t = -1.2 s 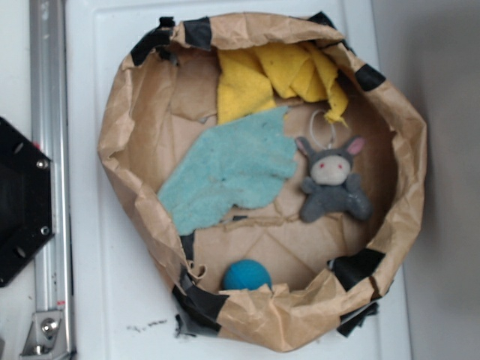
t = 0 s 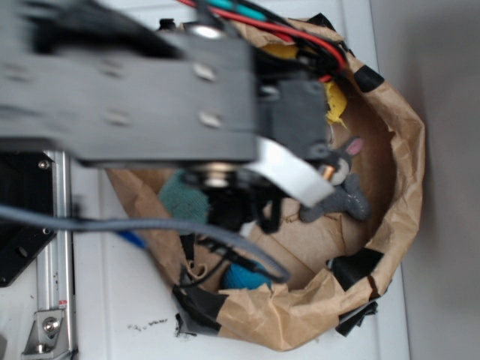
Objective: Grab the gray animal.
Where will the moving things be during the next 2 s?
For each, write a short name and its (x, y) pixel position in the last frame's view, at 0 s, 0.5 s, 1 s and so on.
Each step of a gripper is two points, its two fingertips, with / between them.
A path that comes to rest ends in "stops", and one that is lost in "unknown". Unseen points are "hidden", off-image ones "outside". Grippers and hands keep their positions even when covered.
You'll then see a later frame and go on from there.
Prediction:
black robot gripper: (259, 105)/(251, 206) (327, 136)/(320, 216) (334, 155)/(328, 206) (317, 163)/(313, 199) (299, 156)/(296, 193)

